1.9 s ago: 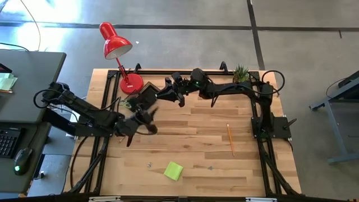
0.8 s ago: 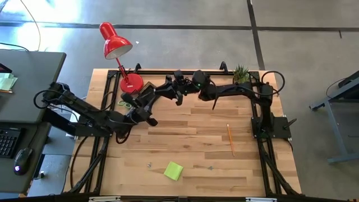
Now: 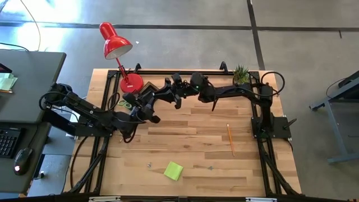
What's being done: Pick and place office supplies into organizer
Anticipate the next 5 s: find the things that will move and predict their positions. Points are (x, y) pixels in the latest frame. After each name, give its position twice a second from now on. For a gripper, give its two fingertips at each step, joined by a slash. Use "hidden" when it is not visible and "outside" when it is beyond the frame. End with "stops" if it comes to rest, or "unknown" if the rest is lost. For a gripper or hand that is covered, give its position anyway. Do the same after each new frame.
robot's left gripper: (151, 91)/(155, 95) (152, 92)/(156, 95) (153, 94)/(157, 98) (153, 96)/(154, 96) (150, 95)/(150, 95) (157, 99)/(157, 99) (149, 98)/(149, 98) (142, 99)/(142, 99) (142, 100)/(143, 101) (142, 98)/(144, 102) (155, 114)/(156, 119)
robot's right gripper: (154, 95)/(153, 94) (154, 95)/(153, 93) (153, 96)/(153, 94) (153, 97)/(153, 95) (155, 97)/(155, 96) (161, 99)/(160, 97) (171, 99)/(171, 96) (171, 116)/(171, 113) (171, 115)/(171, 112) (172, 115)/(171, 112) (176, 130)/(175, 127)

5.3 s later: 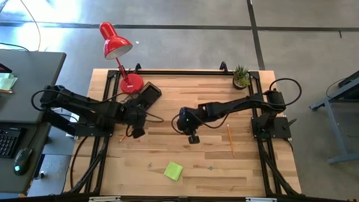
orange pencil: (130, 131) (130, 131) (130, 131) hidden (142, 128) (151, 126) (153, 125) (155, 125) (156, 121) (159, 100) (157, 91)
robot's left gripper: (141, 117)/(142, 122) (127, 127)/(129, 131) (125, 130)/(128, 133) (129, 132)/(129, 132) (140, 131)/(140, 131) (148, 130)/(148, 130) (151, 126)/(151, 126) (153, 126)/(153, 127) (153, 126)/(153, 126) (156, 107)/(158, 112) (152, 95)/(156, 102)
robot's right gripper: (182, 134)/(181, 131) (182, 135)/(181, 132) (180, 131)/(179, 128) (179, 127)/(178, 125) (170, 129)/(169, 126) (166, 128)/(164, 127) (165, 124)/(162, 122) (164, 120)/(162, 117) (166, 118)/(166, 118) (169, 102)/(169, 102) (168, 88)/(168, 88)

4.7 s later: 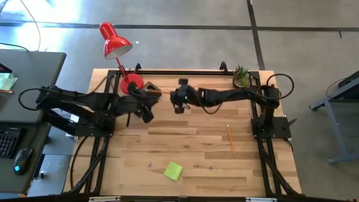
orange pencil: (160, 92) (155, 90) (149, 100) (146, 107) (144, 110) (146, 107) (144, 105) (138, 104) (132, 102) (127, 97) (124, 96)
robot's left gripper: (153, 94)/(157, 101) (151, 101)/(154, 107) (136, 103)/(137, 108) (145, 107)/(145, 113) (146, 109)/(146, 114) (147, 108)/(147, 109) (143, 96)/(143, 96) (135, 90)/(135, 90) (134, 93)/(134, 94) (139, 101)/(139, 101) (134, 100)/(134, 100)
robot's right gripper: (170, 93)/(170, 93) (166, 93)/(167, 92) (160, 102)/(160, 102) (155, 111)/(155, 110) (156, 111)/(156, 111) (157, 112)/(157, 111) (163, 108)/(163, 104) (164, 109)/(164, 104) stops

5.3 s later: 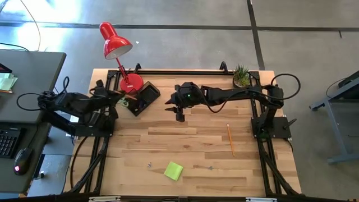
robot's left gripper: (126, 93)/(126, 93) (127, 95)/(127, 95) (134, 98)/(134, 98) (133, 85)/(133, 85) (130, 85)/(130, 85) (129, 84)/(132, 87) (137, 95)/(138, 98) (137, 96)/(138, 97) stops
robot's right gripper: (165, 110)/(165, 105) (165, 114)/(165, 109) (165, 114)/(165, 109) (167, 114)/(166, 109) (167, 114)/(167, 109) (167, 114)/(167, 109) (166, 118)/(166, 113) (155, 151)/(152, 147) (152, 164)/(148, 161) (151, 167)/(147, 163) (150, 168)/(146, 164)

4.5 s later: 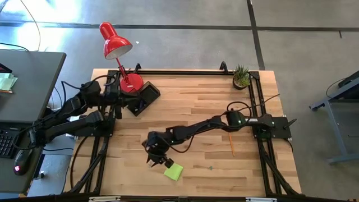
small metal clip: (149, 165) (149, 165) (149, 165) (150, 166) (149, 163) (143, 146) hidden hidden hidden hidden hidden
robot's right gripper: (151, 167)/(147, 163) (150, 168)/(146, 164) (151, 169)/(147, 165) (151, 169)/(147, 166) (150, 168)/(149, 167) (145, 158)/(143, 156) (137, 114)/(136, 112) (136, 107)/(135, 104) (137, 108)/(136, 103) (141, 124)/(140, 118) (141, 121)/(142, 117)

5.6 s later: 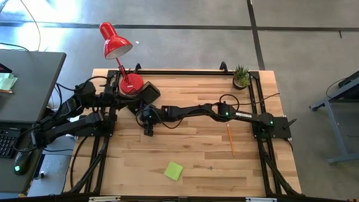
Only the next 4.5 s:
robot's left gripper: (135, 99)/(135, 101) (135, 99)/(135, 101) (134, 100)/(134, 101) (127, 100)/(128, 101) (133, 110)/(132, 112) (144, 116)/(145, 117) (134, 124)/(135, 125) (128, 127)/(128, 129) (132, 120)/(133, 121) (132, 121)/(133, 122)
robot's right gripper: (141, 125)/(141, 120) (137, 129)/(138, 124) (139, 129)/(139, 124) (155, 119)/(154, 115) (169, 116)/(168, 113) (188, 101)/(188, 99) (195, 108)/(195, 106) (195, 113)/(195, 112) (192, 112)/(192, 111) (191, 111)/(191, 109)

